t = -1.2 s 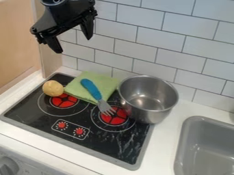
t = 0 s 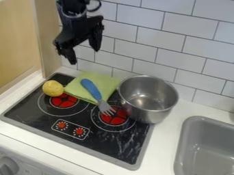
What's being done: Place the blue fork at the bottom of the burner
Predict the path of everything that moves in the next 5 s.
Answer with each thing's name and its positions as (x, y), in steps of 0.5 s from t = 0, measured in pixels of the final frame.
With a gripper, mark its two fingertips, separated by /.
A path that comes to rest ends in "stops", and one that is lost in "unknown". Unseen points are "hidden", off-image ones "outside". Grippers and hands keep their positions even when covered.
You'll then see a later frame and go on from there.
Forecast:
blue-handled fork: (97, 96) (97, 96) (97, 96) (97, 97) (97, 97) (96, 95) (97, 79) (92, 70) (82, 69) (86, 89) (88, 106)
yellow potato: (53, 88) (53, 88) (53, 88) (50, 91) (46, 93) (46, 94) (47, 92) (49, 91) (51, 90) stops
black robot gripper: (73, 64)/(97, 51) (76, 78)/(98, 67) (78, 92)/(99, 83) (80, 93)/(96, 86) (83, 92)/(93, 87) (83, 90)/(92, 85) (83, 73)/(93, 68) (75, 63)/(86, 58) (61, 62)/(73, 56) (63, 83)/(73, 75) (65, 103)/(74, 95)

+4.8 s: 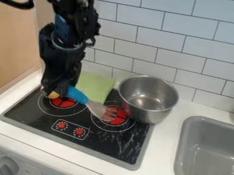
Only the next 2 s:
blue-handled fork: (86, 101) (90, 114) (88, 122) (86, 126) (85, 129)
black robot gripper: (63, 96)/(72, 88) (68, 112)/(76, 103) (67, 119)/(75, 110) (65, 126)/(75, 112) (61, 132)/(76, 112)

